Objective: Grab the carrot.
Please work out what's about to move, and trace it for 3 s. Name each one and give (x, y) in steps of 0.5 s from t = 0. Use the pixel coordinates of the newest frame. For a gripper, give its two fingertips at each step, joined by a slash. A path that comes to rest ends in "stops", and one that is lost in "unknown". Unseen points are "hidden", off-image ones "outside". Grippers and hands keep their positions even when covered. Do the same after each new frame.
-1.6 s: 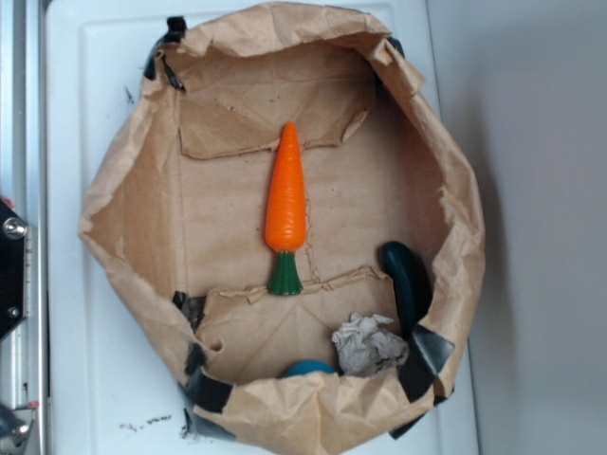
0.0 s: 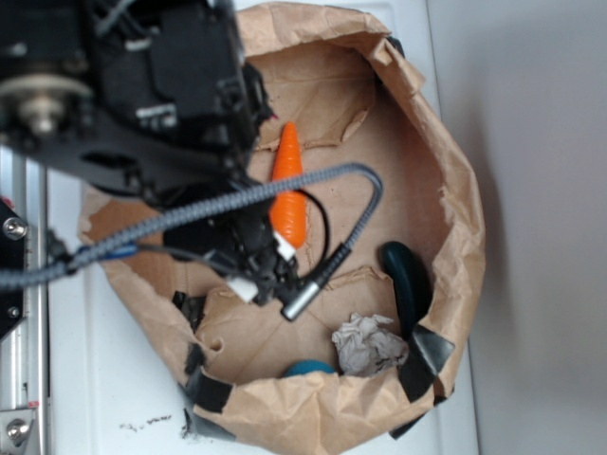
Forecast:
orange toy carrot: (285, 210) (285, 210) (285, 210) (285, 210) (285, 210) (299, 203) (306, 198)
black robot gripper: (243, 289)/(284, 246) (258, 283)/(297, 242) (277, 277)/(312, 239) (300, 273)/(329, 238) (322, 269)/(345, 237) (302, 243)/(339, 231) (290, 227)/(336, 227)

